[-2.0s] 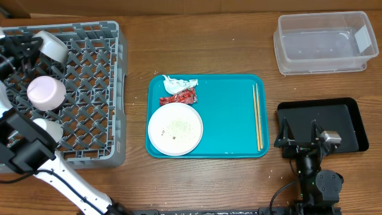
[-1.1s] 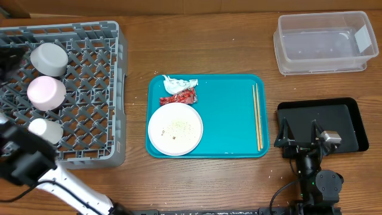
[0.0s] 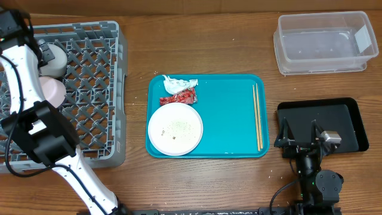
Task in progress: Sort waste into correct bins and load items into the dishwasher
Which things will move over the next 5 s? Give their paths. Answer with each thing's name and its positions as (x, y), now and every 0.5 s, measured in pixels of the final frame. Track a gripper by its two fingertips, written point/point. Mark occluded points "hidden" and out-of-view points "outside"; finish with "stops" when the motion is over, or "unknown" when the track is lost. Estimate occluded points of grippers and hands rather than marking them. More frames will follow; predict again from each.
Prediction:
robot's left gripper: (37, 63)/(37, 63) (43, 47)/(43, 47) (52, 55)/(52, 55) (25, 81)/(25, 81) (2, 30)/(2, 30) (42, 42)/(42, 42) (42, 49)/(42, 49) (43, 53)/(43, 53) (47, 60)/(47, 60) (8, 13)/outside (112, 36)/(129, 24)

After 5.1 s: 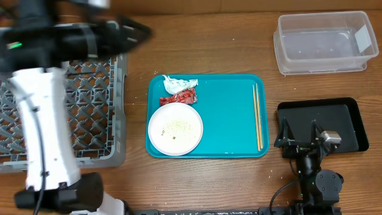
robot's left gripper: (141, 44)/(160, 36) (201, 82)/(232, 80) (222, 95)/(251, 95) (236, 96)/(262, 96) (237, 107)/(259, 108) (232, 104)/(255, 105) (231, 104)/(253, 104) (230, 108)/(250, 106) (231, 108)/(250, 107) (231, 111)/(250, 109) (236, 109)/(236, 109)

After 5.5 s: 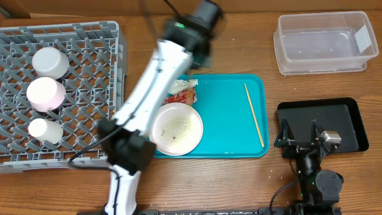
wooden chopstick: (254, 115) (254, 115) (254, 115) (254, 115) (254, 115) (254, 115) (254, 115) (254, 115) (254, 115) (250, 114) (244, 112)
robot's left gripper: (184, 60)/(184, 60) (119, 59)/(119, 59) (107, 65)/(107, 65) (97, 66)/(125, 67) (132, 64)/(158, 63) (222, 61)/(245, 66) (234, 86)/(265, 80) (231, 95)/(259, 87) (228, 102)/(254, 97) (228, 103)/(252, 100) (238, 102)/(242, 102)

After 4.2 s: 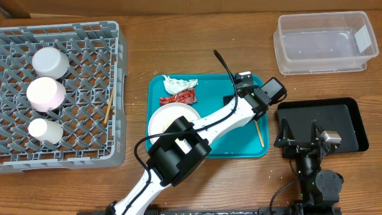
wooden chopstick: (254, 115) (248, 113) (241, 111) (235, 109) (183, 89) (142, 82) (108, 78) (107, 86) (107, 90) (107, 90) hidden
robot's left gripper: (229, 102)/(254, 98) (231, 102)/(247, 101) (240, 102)/(240, 102) (233, 94)/(233, 94) (160, 55)/(160, 55) (110, 51)/(110, 51) (112, 58)/(113, 58) (109, 61)/(114, 61) (109, 57)/(132, 48) (129, 76)/(158, 77) (179, 77)/(201, 84)

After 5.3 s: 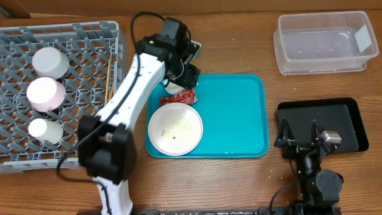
robot's left gripper: (178, 77)/(194, 83) (177, 88)/(184, 92) (186, 86)/(210, 93) (146, 94)/(174, 88) (66, 112)/(88, 88) (54, 118)/(72, 91) stops
robot's right gripper: (284, 119)/(313, 121) (284, 119)/(313, 121) (284, 119)/(313, 121) (284, 119)/(313, 121) (284, 119)/(313, 121) (284, 119)/(313, 121) (275, 130)/(288, 116) (313, 119)/(297, 115) (244, 86)/(270, 99) (196, 120)/(224, 118) (204, 123)/(204, 123)

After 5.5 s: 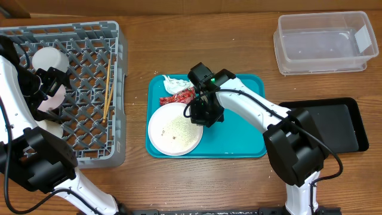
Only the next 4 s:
white plate with rice: (175, 129) (195, 129) (204, 128) (204, 128) (204, 128) (204, 128) (215, 125) (237, 110) (256, 94)
robot's right gripper: (198, 125)/(198, 125) (210, 130)/(210, 130) (232, 111)/(234, 111) (158, 134)/(183, 127) (171, 137)/(180, 135) (177, 138)/(181, 136) (187, 136)/(187, 136) (209, 116)/(209, 116) (251, 79)/(251, 79)

